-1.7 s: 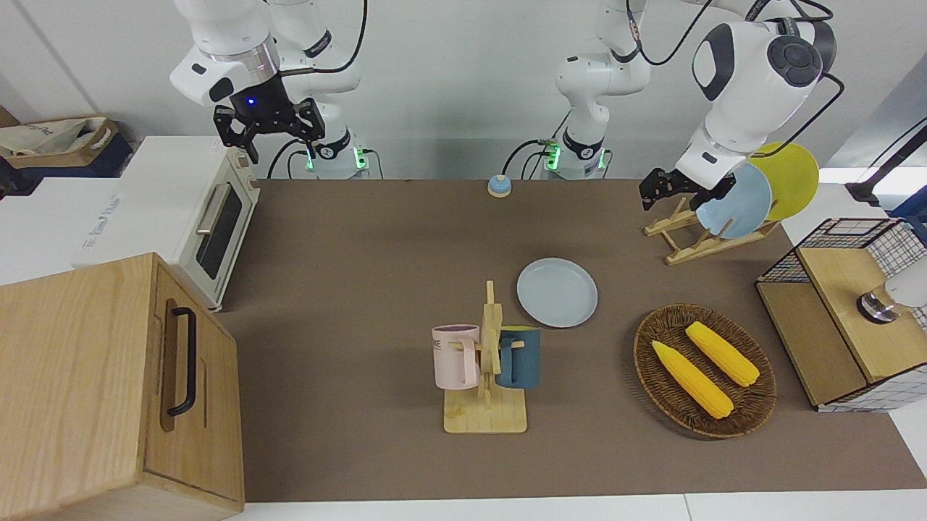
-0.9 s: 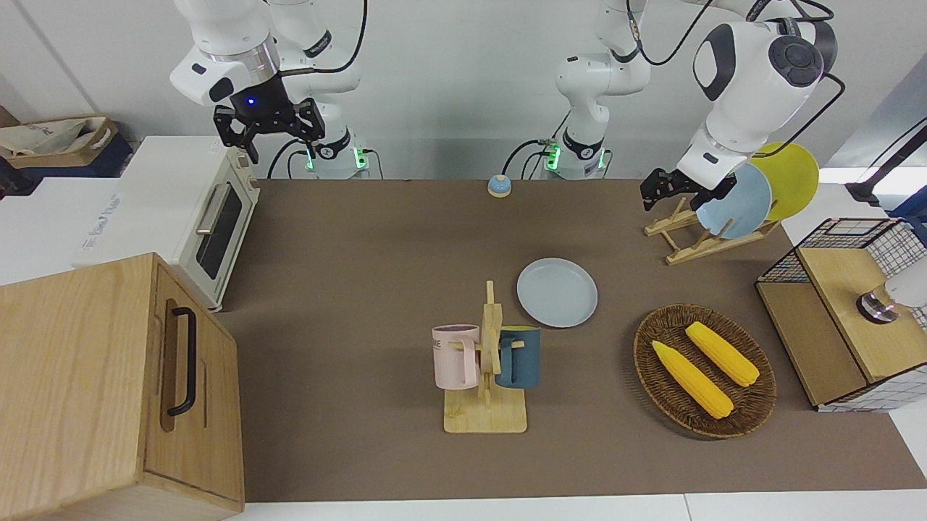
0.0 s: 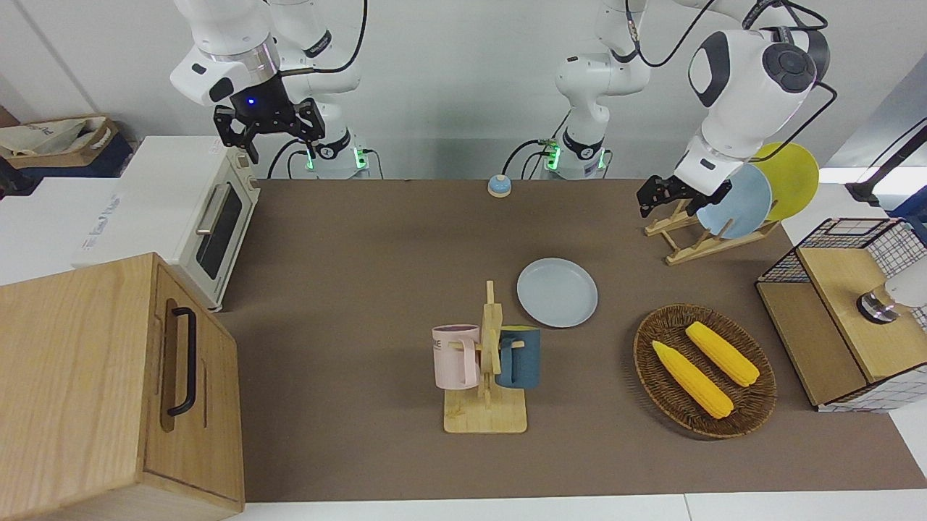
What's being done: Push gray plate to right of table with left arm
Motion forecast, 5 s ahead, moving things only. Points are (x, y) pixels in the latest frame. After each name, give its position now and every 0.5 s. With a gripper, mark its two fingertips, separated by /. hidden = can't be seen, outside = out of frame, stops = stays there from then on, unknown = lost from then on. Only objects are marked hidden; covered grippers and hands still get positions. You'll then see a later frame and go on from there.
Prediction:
gray plate: (558, 292) (558, 292) (558, 292) (558, 292) (558, 292) (558, 292) (558, 291) (557, 288) (548, 287) (525, 283) (503, 279)
right gripper: (643, 217)/(688, 216) (618, 240)/(660, 236) (596, 261)/(634, 255) (586, 272)/(622, 265) (576, 278)/(607, 271) (576, 281)/(599, 275) (580, 280)/(592, 277) (584, 279)/(590, 279) (574, 277)/(579, 278) (551, 272)/(556, 273) (529, 267)/(534, 267)

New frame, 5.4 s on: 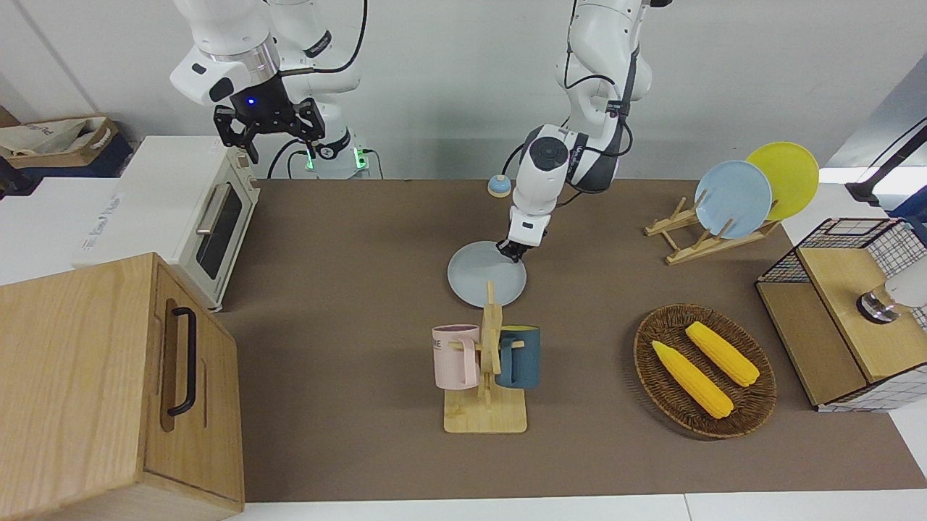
gray plate: (487, 275) (453, 268) (427, 269) (416, 269) (403, 270) (381, 269) stops
right gripper: (511, 262)/(517, 262) (476, 252)/(480, 253) (450, 252)/(455, 253) (438, 252)/(442, 253) (424, 252)/(429, 253) (403, 250)/(407, 252) (398, 255)/(411, 248) (396, 258)/(419, 244) (421, 247)/(452, 231) (447, 237)/(484, 219) (490, 226)/(533, 209)

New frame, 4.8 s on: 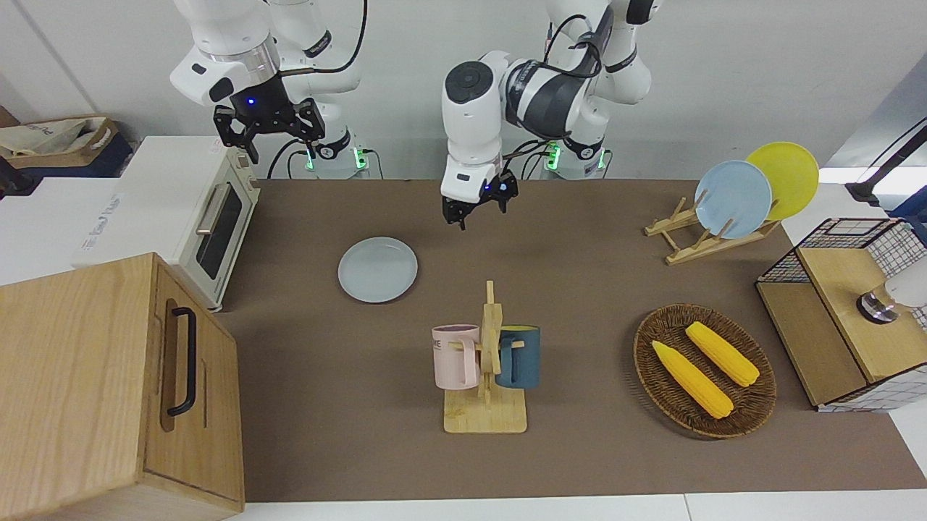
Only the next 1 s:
right gripper: (462, 230)/(504, 211) (531, 219)/(577, 207) (601, 207)/(651, 202)

